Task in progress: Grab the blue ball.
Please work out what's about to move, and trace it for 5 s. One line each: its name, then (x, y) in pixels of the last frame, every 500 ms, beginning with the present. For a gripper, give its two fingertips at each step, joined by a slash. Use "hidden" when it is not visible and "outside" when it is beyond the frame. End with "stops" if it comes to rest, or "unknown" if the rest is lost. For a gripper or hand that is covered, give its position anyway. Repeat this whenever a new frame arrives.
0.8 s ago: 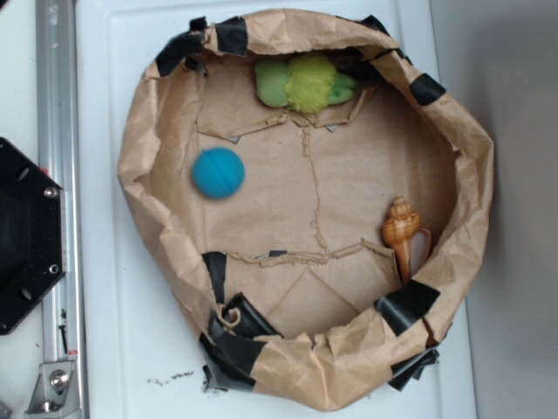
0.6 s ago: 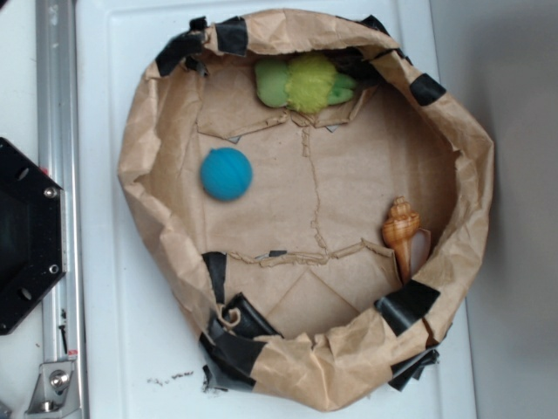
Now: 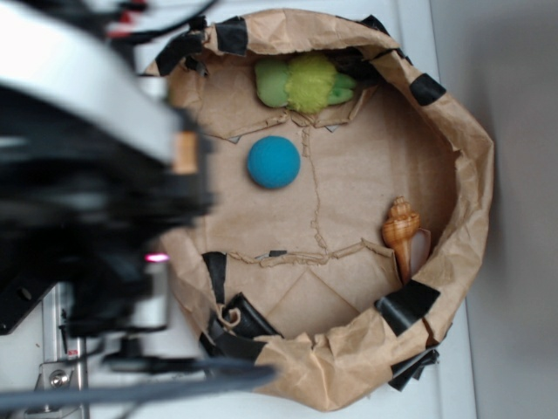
blue ball: (274, 162) (286, 146) hidden hidden (239, 150) hidden (234, 192) (252, 185) (269, 178) (275, 176) (282, 173)
green plush toy: (304, 83) (304, 83) (304, 83) (304, 83) (304, 83) (304, 83) (304, 83) (304, 83) (304, 83) (314, 79) (324, 76)
robot's right gripper: (147, 122)/(147, 248) (240, 137)/(241, 246) (276, 127)/(268, 226) (306, 147)/(277, 214) (259, 135)/(240, 185) (240, 121)/(233, 147) (251, 98)/(246, 122) (253, 113)/(245, 150) (247, 146)/(224, 210) (259, 143)/(238, 210) (287, 133)/(271, 202)

